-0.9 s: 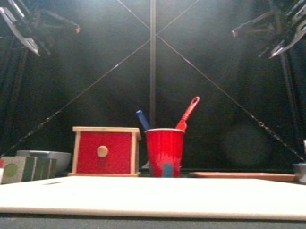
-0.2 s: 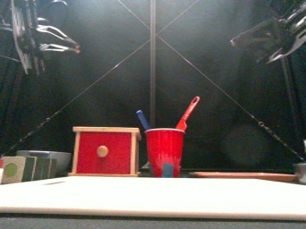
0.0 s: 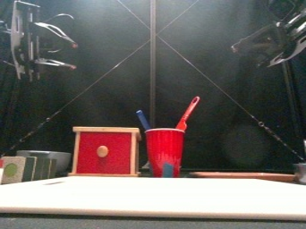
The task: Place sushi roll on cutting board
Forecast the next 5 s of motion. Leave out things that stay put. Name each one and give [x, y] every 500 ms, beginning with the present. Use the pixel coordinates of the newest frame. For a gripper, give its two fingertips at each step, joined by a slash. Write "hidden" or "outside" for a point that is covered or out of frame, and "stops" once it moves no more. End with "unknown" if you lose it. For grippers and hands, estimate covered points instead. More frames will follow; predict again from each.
toy sushi roll with green centre: [29, 169] [29, 169] [29, 169] [29, 169] [29, 169] [29, 169] [29, 169] [46, 152] [79, 144] [122, 143] [152, 145]
robot's left gripper: [72, 71]/[73, 44] [63, 103]/[71, 78] [44, 119]/[59, 98] [32, 123]/[53, 103] [28, 132]/[53, 116] [21, 144]/[50, 136] [23, 158]/[54, 154] [32, 156]/[60, 153] [58, 125]/[86, 122] [106, 130]/[139, 125] [137, 141]/[172, 135]

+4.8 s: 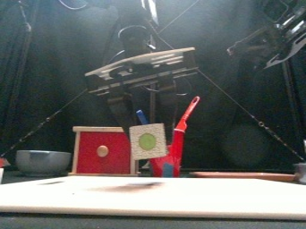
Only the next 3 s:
toy sushi roll with green centre: [149, 142] [157, 151] [166, 160] [175, 169] stops
robot's left gripper: [128, 136]/[163, 130] [148, 146]/[182, 141] [144, 147]/[182, 142] [149, 134]/[187, 127] [149, 89]/[177, 78] [152, 75]/[172, 58] [147, 84]/[167, 68]
robot's right gripper: [236, 48]/[235, 48] [236, 48]/[236, 48] [237, 50]/[237, 50] [237, 51]/[237, 51] [226, 41]/[226, 41] [226, 55]/[226, 55] [229, 54]/[229, 54]

